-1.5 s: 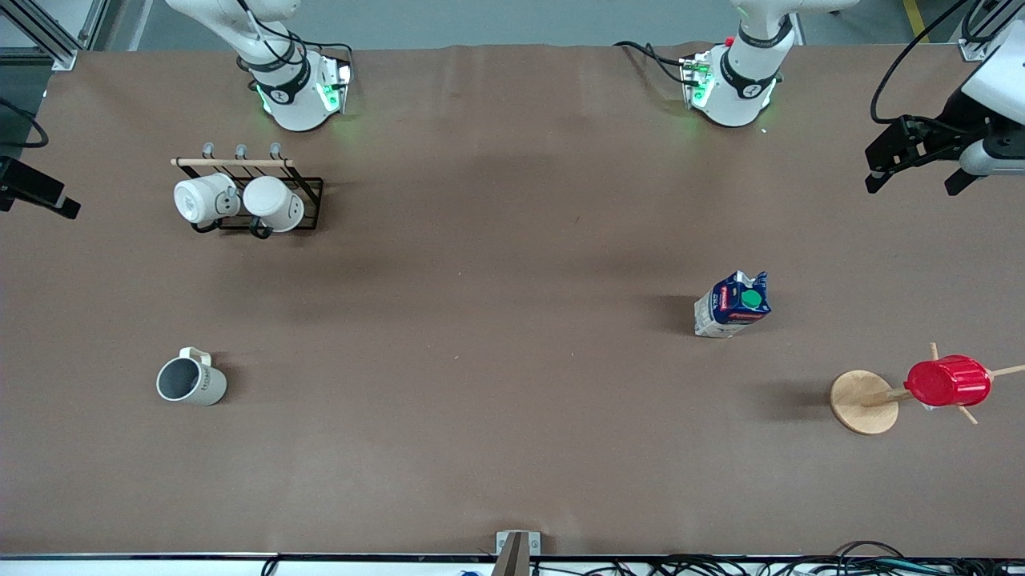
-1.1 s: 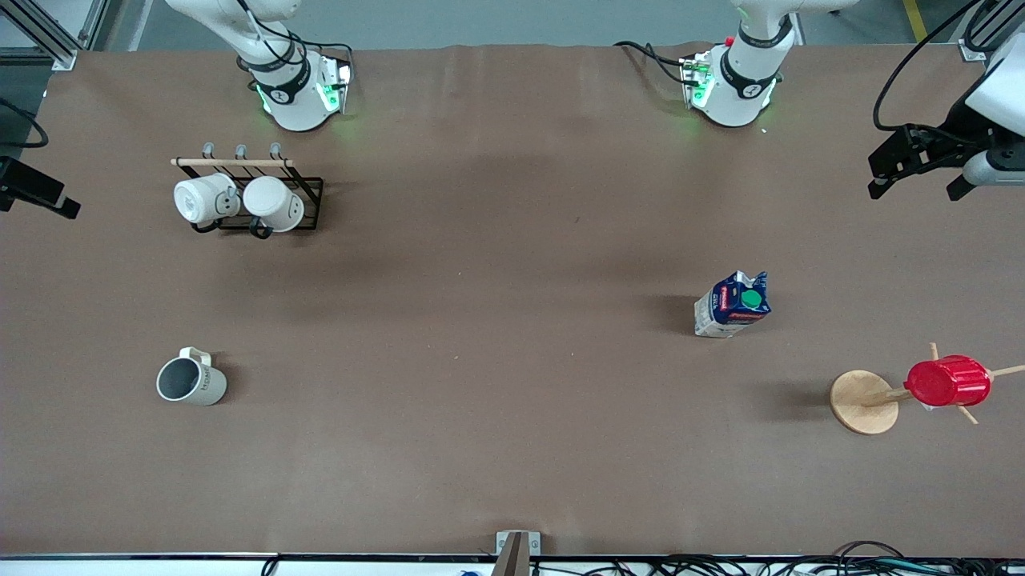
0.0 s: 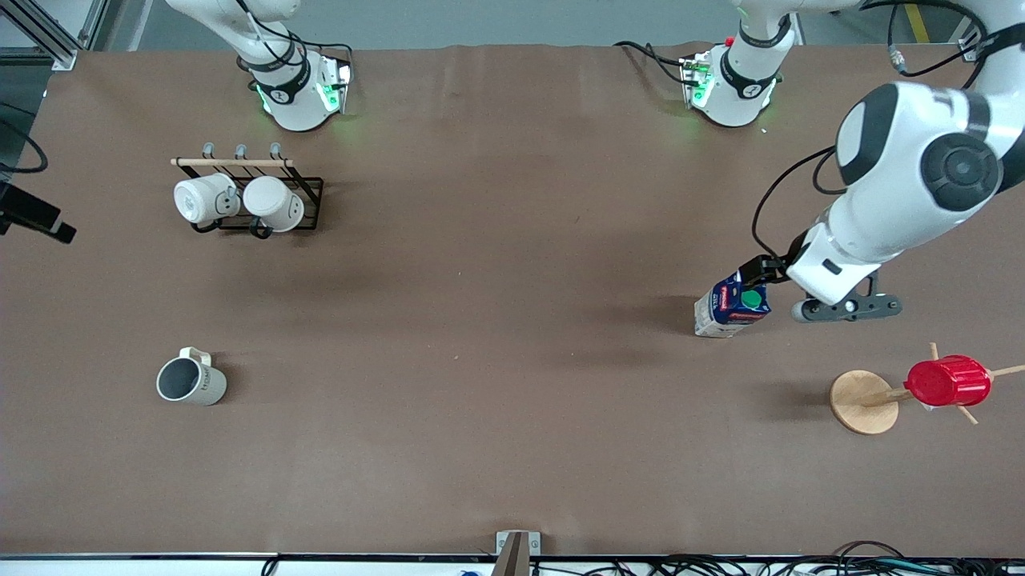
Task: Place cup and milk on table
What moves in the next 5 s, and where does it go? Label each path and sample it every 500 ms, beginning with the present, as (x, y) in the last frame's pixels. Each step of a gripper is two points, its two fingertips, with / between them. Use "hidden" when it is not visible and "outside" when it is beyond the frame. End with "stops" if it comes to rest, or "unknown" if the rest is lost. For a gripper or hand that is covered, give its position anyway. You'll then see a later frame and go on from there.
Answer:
grey mug: (191, 378) (191, 378) (191, 378) (191, 378) (191, 378) (193, 378) (215, 376) (257, 370) (387, 341) (470, 329) (496, 324)
blue and white milk carton: (730, 306) (730, 306) (730, 306) (730, 306) (730, 306) (735, 306) (736, 307) (731, 310) (734, 304) (729, 297) (685, 306)
robot's left gripper: (748, 287)/(802, 283) (731, 296)/(779, 293) (724, 296)/(770, 293) (725, 298)/(761, 295) (732, 298)/(754, 296) (737, 295)/(758, 294) (744, 297)/(766, 297) (737, 298)/(759, 298) (738, 293)/(760, 293) (738, 280)/(761, 280) (679, 292)/(701, 291)
robot's right gripper: (10, 230)/(70, 238) (39, 299)/(92, 309) (66, 349)/(113, 355) (116, 368)/(158, 372) (140, 374)/(178, 379) (162, 382)/(189, 384) (182, 384)/(185, 384) (217, 374)/(220, 374) (370, 343)/(373, 343) (455, 328)/(457, 328) (480, 323)/(482, 323)

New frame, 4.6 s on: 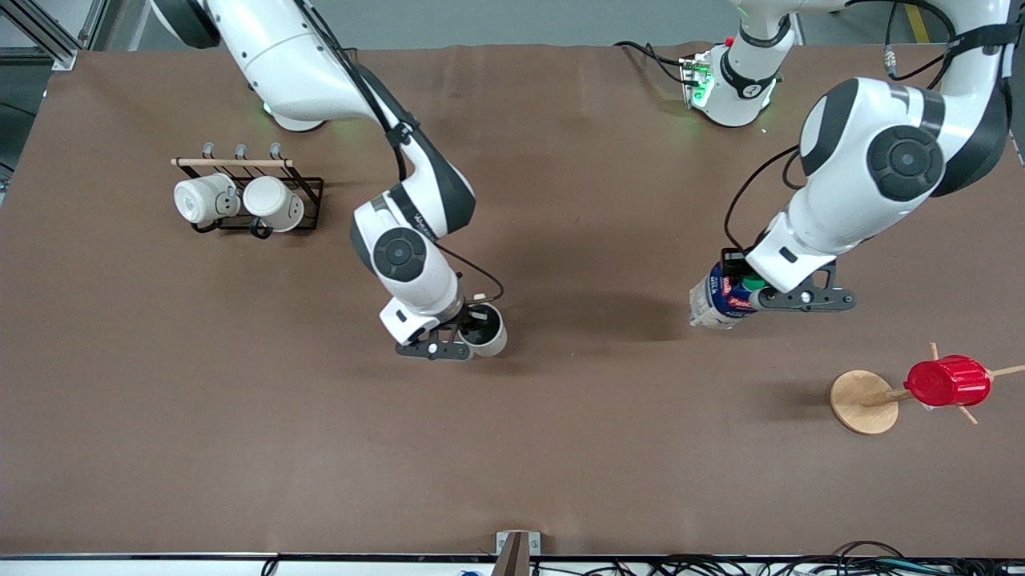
blue and white milk carton: (727, 296) (675, 309) (634, 316) (600, 317) (579, 316) (563, 315) stops
robot's left gripper: (732, 280)/(755, 280) (668, 296)/(690, 295) (649, 303)/(671, 301) (604, 305)/(625, 301) (566, 304)/(586, 300) (553, 307)/(572, 303) (548, 308)/(570, 303) (538, 316)/(584, 308) (569, 319)/(621, 309) (751, 294)/(819, 284) (800, 238)/(872, 229)
robot's right gripper: (463, 328)/(466, 328) (481, 323)/(483, 323) (470, 323)/(492, 323) (426, 332)/(473, 334) (286, 333)/(339, 348) (136, 306)/(192, 326) outside/(53, 249) outside/(25, 238) outside/(19, 238) stops

